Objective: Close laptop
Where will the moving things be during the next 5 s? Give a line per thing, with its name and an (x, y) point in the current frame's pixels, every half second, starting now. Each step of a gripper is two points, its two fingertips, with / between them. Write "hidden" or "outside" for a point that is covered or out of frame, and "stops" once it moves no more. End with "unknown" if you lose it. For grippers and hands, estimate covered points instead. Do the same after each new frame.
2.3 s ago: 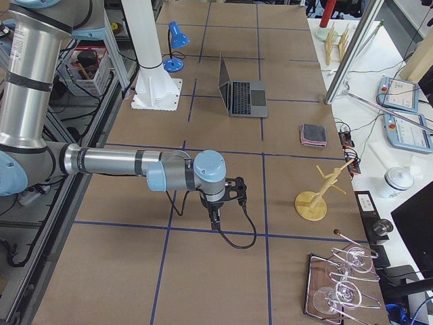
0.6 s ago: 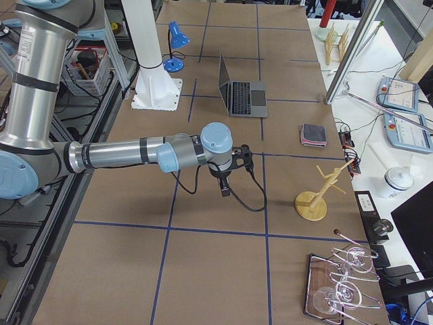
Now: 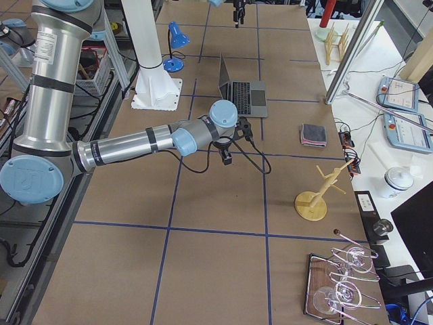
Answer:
robot's left gripper: (242, 27)/(237, 31) (235, 36)/(231, 38) (226, 44)/(222, 45) (216, 55)/(213, 56) (211, 63)/(210, 63) (210, 65)/(210, 65) (210, 65)/(210, 65) (214, 63)/(214, 63) (218, 61)/(218, 61) (221, 61)/(221, 61) (225, 60)/(225, 60)
robot's right gripper: (218, 142)/(225, 161) (213, 118)/(217, 136) (205, 104)/(207, 121) (198, 99)/(198, 110) (198, 97)/(198, 97) (204, 92)/(204, 92) (212, 91)/(212, 91) (215, 90)/(215, 90) (215, 90)/(215, 90) (218, 91)/(218, 91) (222, 90)/(222, 90)

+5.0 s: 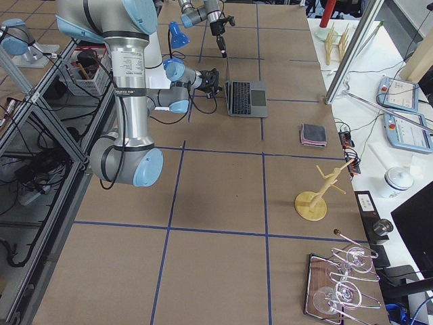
robot's left gripper: (224, 60)/(224, 60) (228, 60)/(228, 60) (233, 61)/(233, 61) (237, 61)/(237, 61) (241, 65)/(241, 65) (247, 71)/(247, 71) (251, 79)/(251, 79) (252, 83)/(252, 83) (251, 82)/(251, 84) (246, 71)/(246, 78) (243, 47)/(241, 55)
robot's right gripper: (221, 90)/(221, 90) (226, 90)/(226, 90) (233, 90)/(233, 90) (240, 93)/(240, 93) (245, 94)/(245, 94) (249, 98)/(249, 98) (253, 104)/(253, 104) (254, 107)/(254, 108) (253, 106)/(251, 114) (251, 104)/(250, 116) (246, 110)/(246, 122)

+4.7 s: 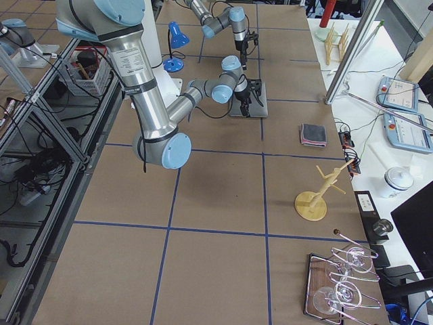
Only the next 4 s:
robot's left gripper: (244, 64)/(243, 71) (244, 38)/(241, 46) (247, 10)/(243, 17) outside/(234, 3) outside/(226, 3) stops
robot's right gripper: (250, 104)/(248, 117) (245, 115)/(247, 128) (242, 146)/(248, 162) (223, 193)/(228, 215) (217, 205)/(219, 229) stops

